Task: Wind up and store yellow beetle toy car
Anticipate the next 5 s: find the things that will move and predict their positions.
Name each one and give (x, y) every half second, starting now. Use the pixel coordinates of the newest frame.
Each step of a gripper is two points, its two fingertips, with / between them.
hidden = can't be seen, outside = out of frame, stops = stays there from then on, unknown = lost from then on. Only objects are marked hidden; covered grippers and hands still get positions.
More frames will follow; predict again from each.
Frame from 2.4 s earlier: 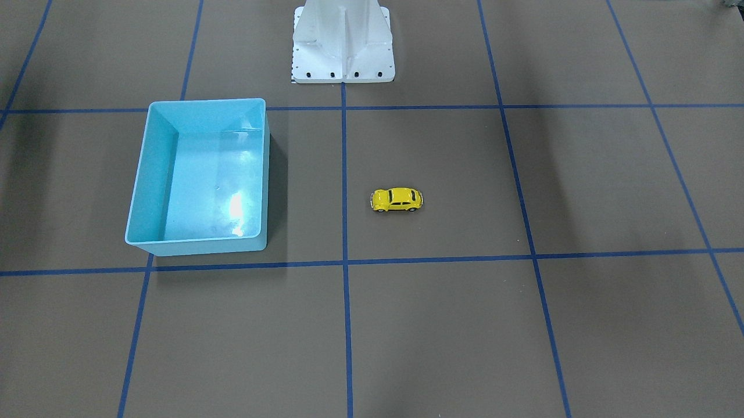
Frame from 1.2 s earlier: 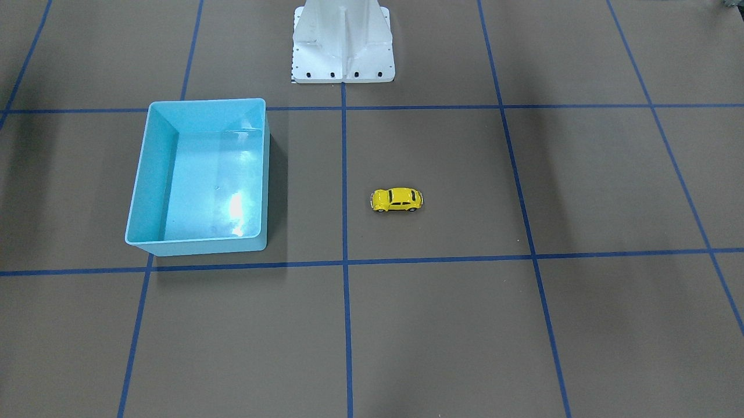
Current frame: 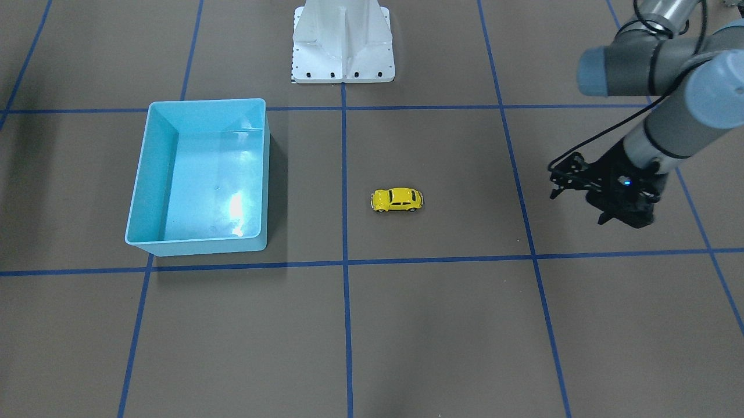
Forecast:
yellow beetle toy car: (396, 200) (396, 200) (396, 200) (396, 200) (396, 200) (396, 200) (396, 200) (402, 201) (411, 203) (421, 205) (465, 210)
robot's left gripper: (552, 221)/(510, 195) (444, 204)/(417, 173) (401, 219)/(389, 183) (387, 216)/(380, 180) (383, 210)/(378, 175) (387, 215)/(382, 181) (384, 218)/(379, 184) (383, 218)/(379, 190) (378, 215)/(376, 197) (408, 221)/(404, 202) (458, 224)/(455, 203)

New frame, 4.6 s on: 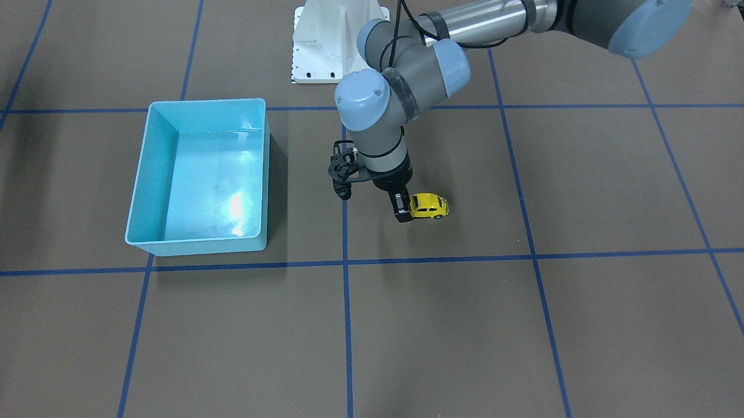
yellow beetle toy car: (423, 206) (475, 211) (493, 212) (509, 212) (513, 212) (514, 212) (516, 213) (518, 213) (523, 214) (533, 213) (547, 211)
robot's left gripper: (417, 221)/(413, 201) (465, 224)/(462, 203) (488, 224)/(484, 203) (502, 224)/(498, 204) (501, 222)/(498, 202) (501, 224)/(498, 205) (503, 225)/(500, 205) (506, 225)/(503, 206) (510, 225)/(507, 206) (523, 223)/(520, 205) (538, 221)/(534, 203)

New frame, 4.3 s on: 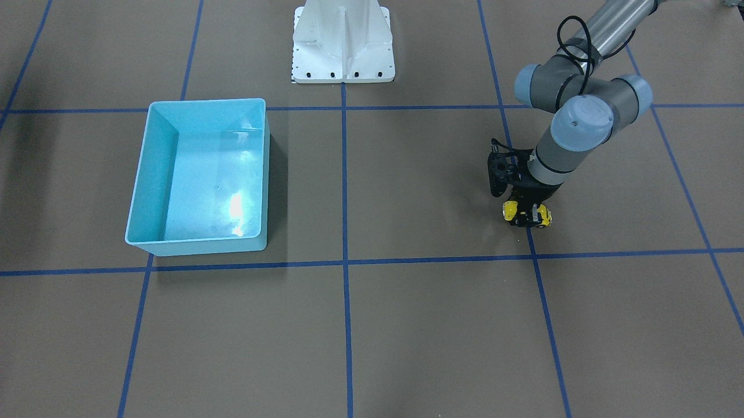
yellow beetle toy car: (528, 214) (542, 211) (555, 209) (567, 208) (576, 208) (584, 208) (591, 208) (598, 209) (605, 210) stops
robot's left gripper: (517, 224)/(515, 205) (533, 222)/(529, 203) (546, 220)/(543, 202) (551, 220)/(549, 201) (558, 219)/(555, 201) (566, 218)/(564, 200) (578, 220)/(576, 202) (585, 221)/(583, 202) (589, 221)/(587, 203) (594, 219)/(592, 200) (596, 219)/(593, 200)

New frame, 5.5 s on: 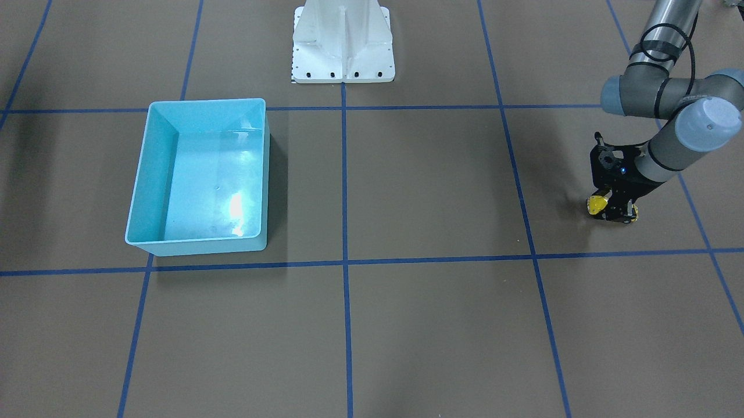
yellow beetle toy car: (613, 208) (486, 185) (360, 162) (306, 152) stops
robot's left gripper: (597, 220)/(595, 200) (602, 225)/(597, 192) (602, 225)/(597, 192) (605, 226)/(599, 192) (647, 232)/(627, 197) (711, 211)/(665, 190) outside/(730, 174) outside outside stops
robot's right gripper: outside outside outside outside outside outside outside (127, 126)/(75, 159) (257, 83)/(235, 119) (298, 90)/(294, 124) (302, 108)/(302, 139)

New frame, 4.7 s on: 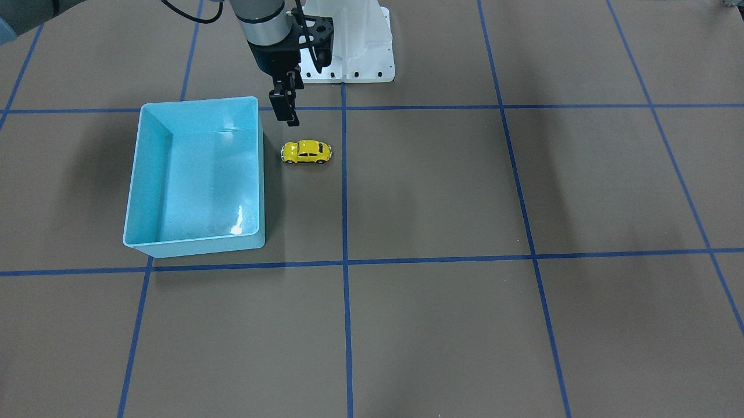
yellow beetle toy car: (306, 152) (306, 152) (306, 152) (306, 152) (307, 151) (313, 143) (304, 140) (264, 145) (223, 150) (200, 162) (204, 179)
robot's right gripper: (303, 99)/(301, 131) (302, 114)/(302, 145) (298, 124)/(298, 154) (300, 129)/(300, 159) (308, 136)/(308, 166) (313, 142)/(313, 159) (330, 127)/(330, 142) (281, 138)/(281, 156) (209, 141)/(208, 159) (207, 166)/(207, 183) (209, 167)/(210, 184)

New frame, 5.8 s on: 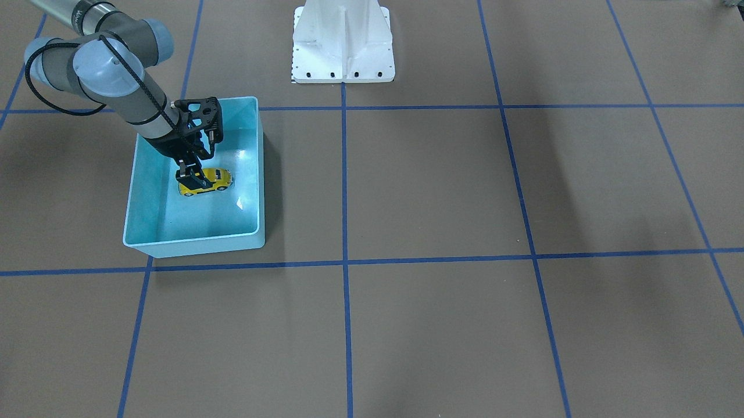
robot's right gripper: (209, 154)/(210, 185) (188, 156)/(172, 195) (40, 194)/outside outside outside outside outside stops

